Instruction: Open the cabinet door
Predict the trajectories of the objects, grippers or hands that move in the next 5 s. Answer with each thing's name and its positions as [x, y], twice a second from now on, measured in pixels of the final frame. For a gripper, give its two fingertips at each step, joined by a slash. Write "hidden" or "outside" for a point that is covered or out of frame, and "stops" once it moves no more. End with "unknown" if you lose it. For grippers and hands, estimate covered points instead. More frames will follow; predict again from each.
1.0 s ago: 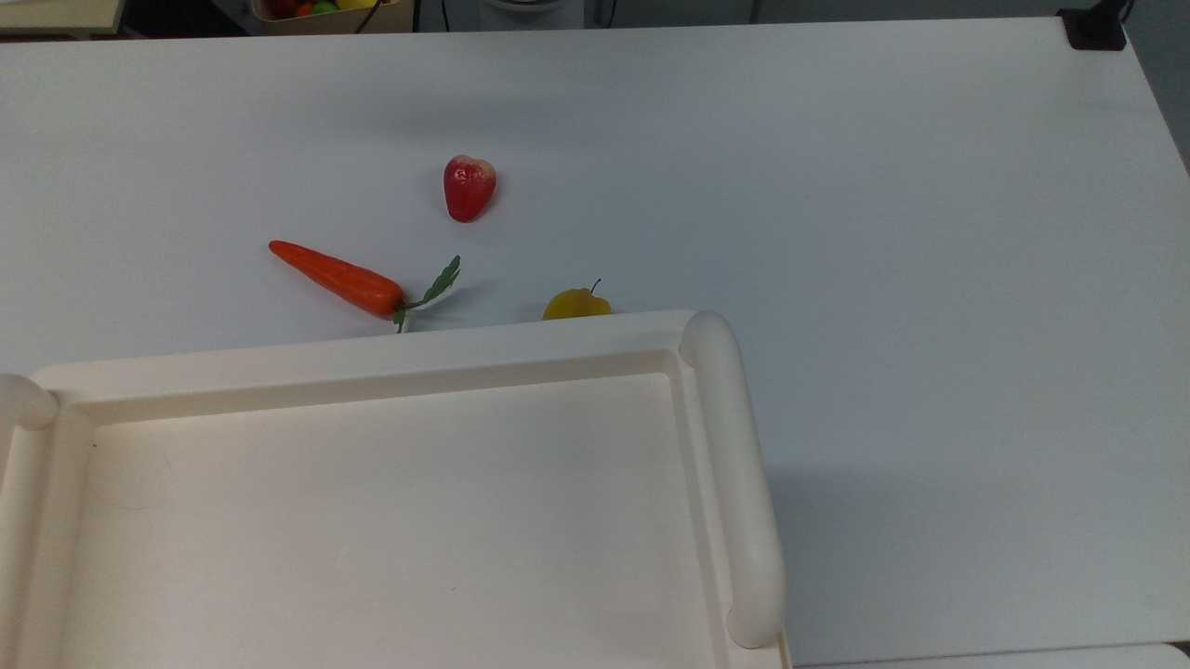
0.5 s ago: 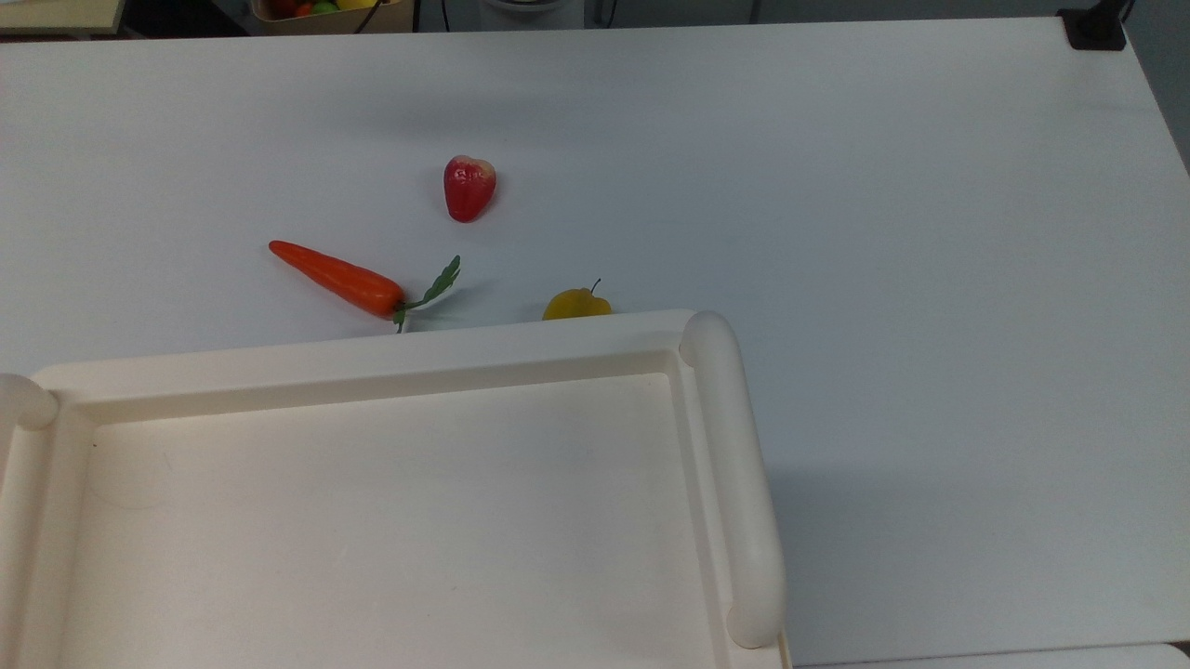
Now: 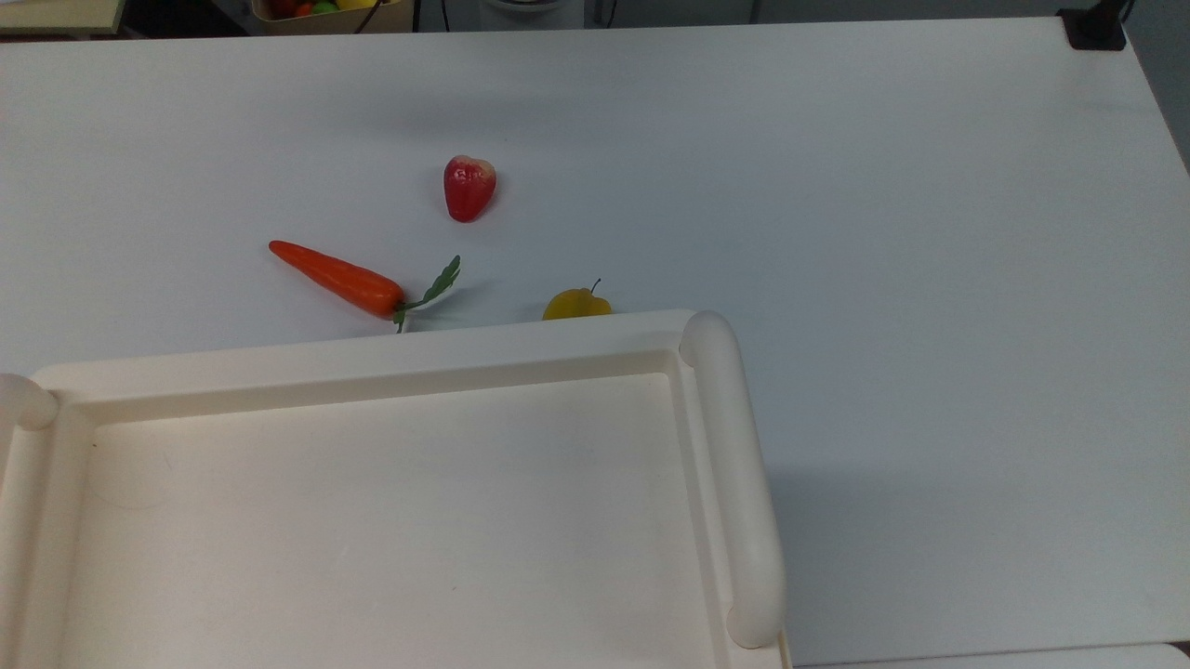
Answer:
gripper: outside outside outside outside outside outside outside [267, 83]/[371, 70] [360, 211]/[474, 200] [495, 212]/[621, 194] [491, 255]/[621, 245]

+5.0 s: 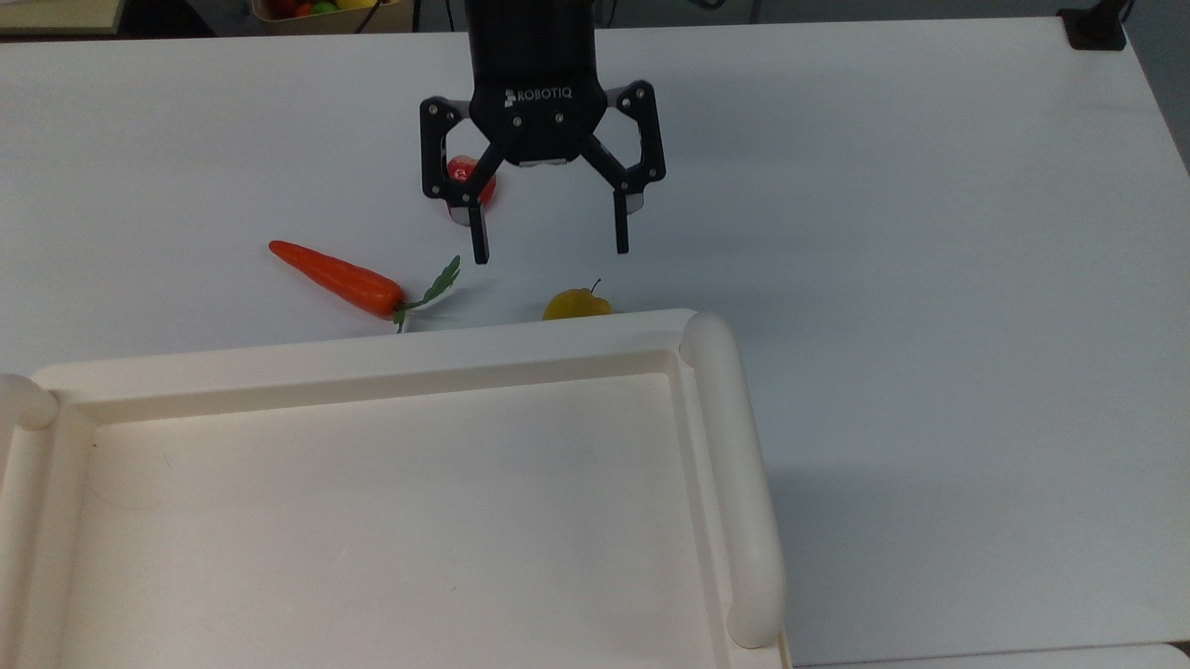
cream cabinet door: hidden hidden hidden hidden hidden hidden hidden hidden hidden [358, 333] [296, 290]
cream plastic cabinet: [381, 511] [381, 511] [381, 511] [381, 511] [381, 511] [381, 515] [381, 516] [381, 511] [373, 511] [357, 512] [350, 513]
gripper: [489, 259]/[620, 250] [496, 325]/[620, 318] [516, 374]/[627, 367] [552, 383]/[625, 378] [561, 394]/[623, 390] [573, 405]/[619, 402] [590, 405]/[609, 404] [587, 389]/[607, 388] [572, 333]/[590, 332] [466, 253]/[502, 255] [347, 145]/[443, 162]

